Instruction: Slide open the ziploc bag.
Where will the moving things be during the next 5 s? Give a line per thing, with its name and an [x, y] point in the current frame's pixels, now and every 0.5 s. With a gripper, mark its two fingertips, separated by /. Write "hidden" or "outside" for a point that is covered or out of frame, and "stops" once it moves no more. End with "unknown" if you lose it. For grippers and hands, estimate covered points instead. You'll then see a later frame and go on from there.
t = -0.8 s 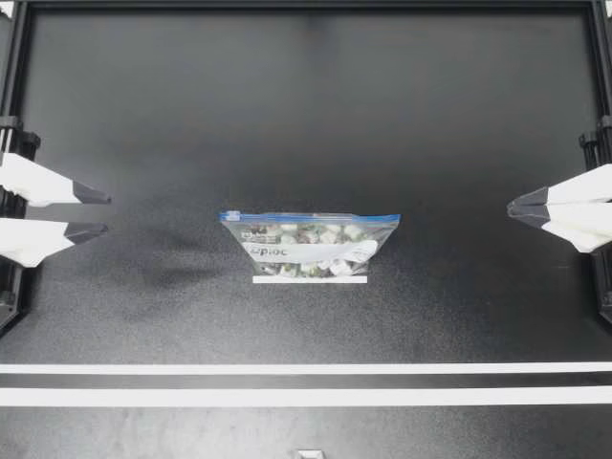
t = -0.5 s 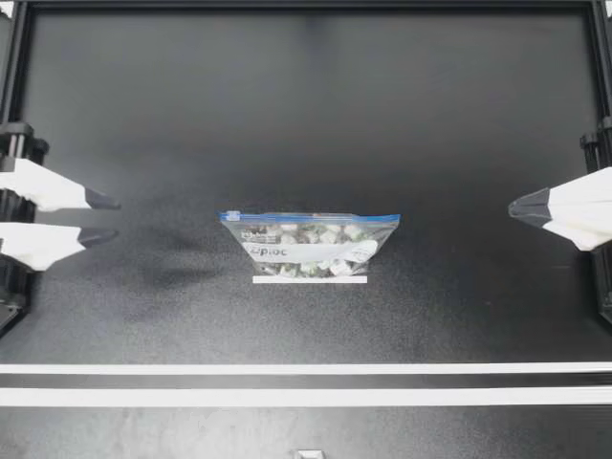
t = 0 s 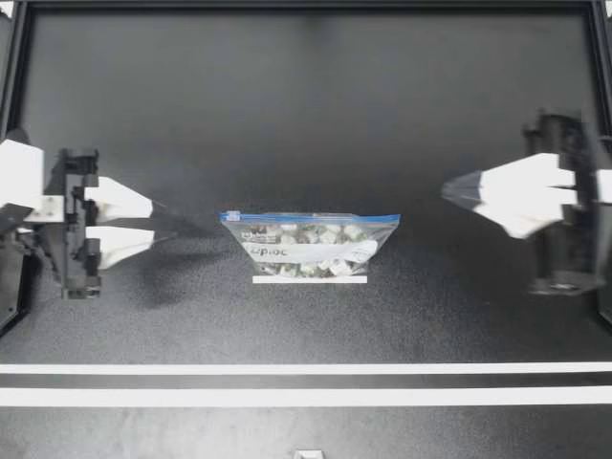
left gripper: [175, 210]/[177, 235] [207, 207]/[212, 236] [227, 207]/[232, 237] [236, 213]/[239, 234] [237, 222]/[237, 226] stops
right gripper: [443, 187]/[443, 194] [338, 166]/[334, 186] [268, 167]/[262, 194] [228, 186]/[223, 214] [224, 203]/[222, 230] [233, 210]/[232, 226] [263, 216]/[263, 222] [322, 218]/[322, 224] [370, 219]/[370, 225] [381, 219]/[381, 228] [382, 219]/[382, 230]

